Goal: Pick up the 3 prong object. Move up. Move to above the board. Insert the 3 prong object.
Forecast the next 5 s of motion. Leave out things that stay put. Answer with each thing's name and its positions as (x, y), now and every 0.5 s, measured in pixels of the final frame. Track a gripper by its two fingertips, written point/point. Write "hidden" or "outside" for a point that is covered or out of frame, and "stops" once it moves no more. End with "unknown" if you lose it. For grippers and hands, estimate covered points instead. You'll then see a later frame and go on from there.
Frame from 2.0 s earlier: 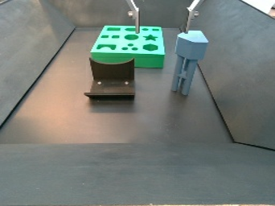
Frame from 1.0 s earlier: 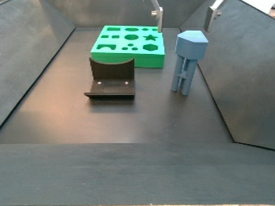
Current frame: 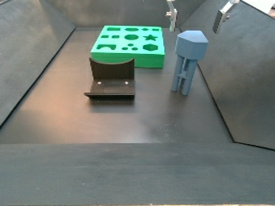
blue three-prong object: (187, 60) (187, 60) (189, 60) (191, 59) (193, 53) (195, 46) (200, 29) (201, 7) (178, 3) hidden hidden
gripper: (174, 31)/(212, 32) (174, 38)/(210, 39) (172, 47)/(206, 49) (183, 48)/(199, 48) (184, 46)/(199, 47) (186, 35)/(202, 36) (192, 11)/(210, 13) outside outside outside outside

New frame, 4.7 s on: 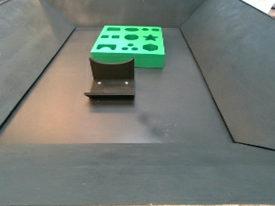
blue three-prong object: hidden hidden (145, 1) (137, 2) (129, 3) (130, 7) (131, 10) (131, 16) (131, 19) stops
gripper: outside outside outside outside outside outside outside (124, 2)/(135, 0) (124, 6)/(134, 4) stops

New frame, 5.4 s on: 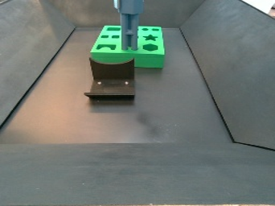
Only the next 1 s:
gripper: (122, 6)/(133, 5) (122, 7)/(134, 6) (122, 15)/(134, 13)

